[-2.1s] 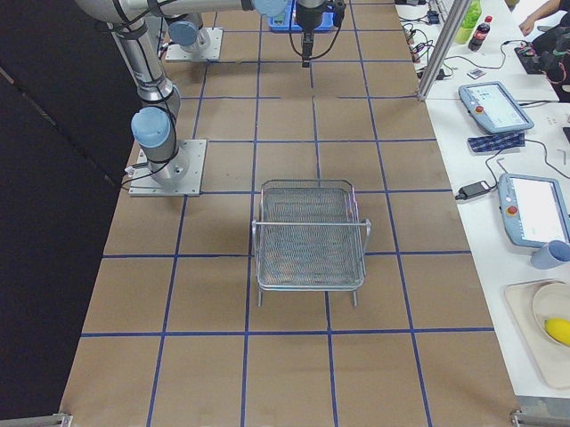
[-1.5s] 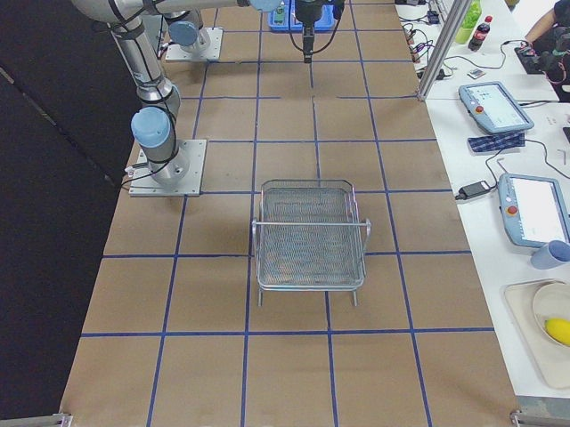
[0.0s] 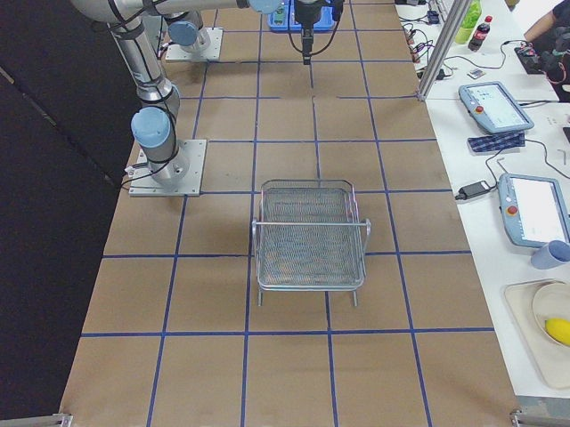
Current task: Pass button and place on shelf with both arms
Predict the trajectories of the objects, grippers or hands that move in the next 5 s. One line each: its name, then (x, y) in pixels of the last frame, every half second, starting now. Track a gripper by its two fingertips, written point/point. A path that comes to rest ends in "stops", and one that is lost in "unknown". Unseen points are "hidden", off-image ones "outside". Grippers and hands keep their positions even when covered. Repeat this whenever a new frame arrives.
robot's left gripper: outside/(276, 0) outside/(281, 2) outside outside outside outside outside outside (301, 4)/(316, 5) (302, 7)/(316, 7) (306, 7)/(313, 8)

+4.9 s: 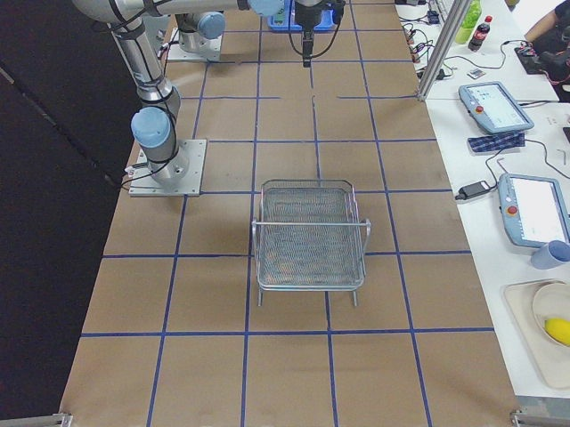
robot's left gripper: (306, 8)/(313, 8) (307, 5)/(314, 5) outside outside (304, 18)/(313, 18) (302, 42)/(312, 42) (300, 52)/(311, 51) (297, 55)/(307, 55) stops
robot's right gripper: (307, 48)/(307, 66) (307, 48)/(307, 66) (308, 48)/(307, 66) (312, 57)/(311, 76) (321, 86)/(320, 110) (320, 87)/(315, 115) (319, 67)/(310, 95) (312, 44)/(305, 72) (310, 46)/(303, 72) (306, 43)/(299, 69) (302, 48)/(298, 64)

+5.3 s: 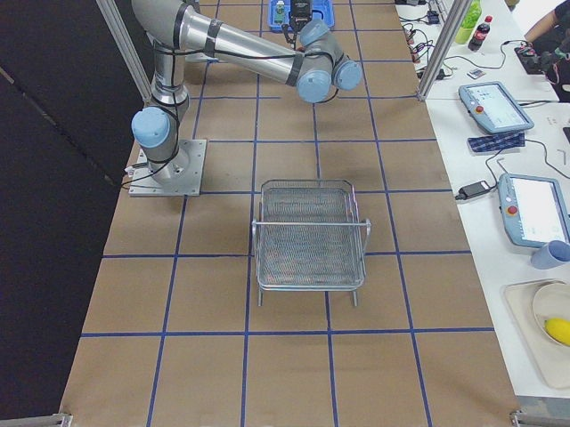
red-capped push button: hidden hidden hidden (323, 121) (317, 147) (311, 174) (305, 201) (309, 207) (315, 210) stops
robot's left gripper: (295, 55)/(306, 55) (292, 53)/(310, 53) (303, 41)/(326, 37) (311, 18)/(329, 18) outside outside outside outside stops
robot's right gripper: (302, 51)/(299, 60) (302, 51)/(300, 60) (307, 61)/(305, 70) (320, 111)/(321, 120) (317, 158)/(318, 167) (304, 184)/(303, 193) (302, 193)/(301, 202) (304, 185)/(301, 208) (307, 167)/(305, 192) (306, 97)/(310, 118) (299, 51)/(300, 68)

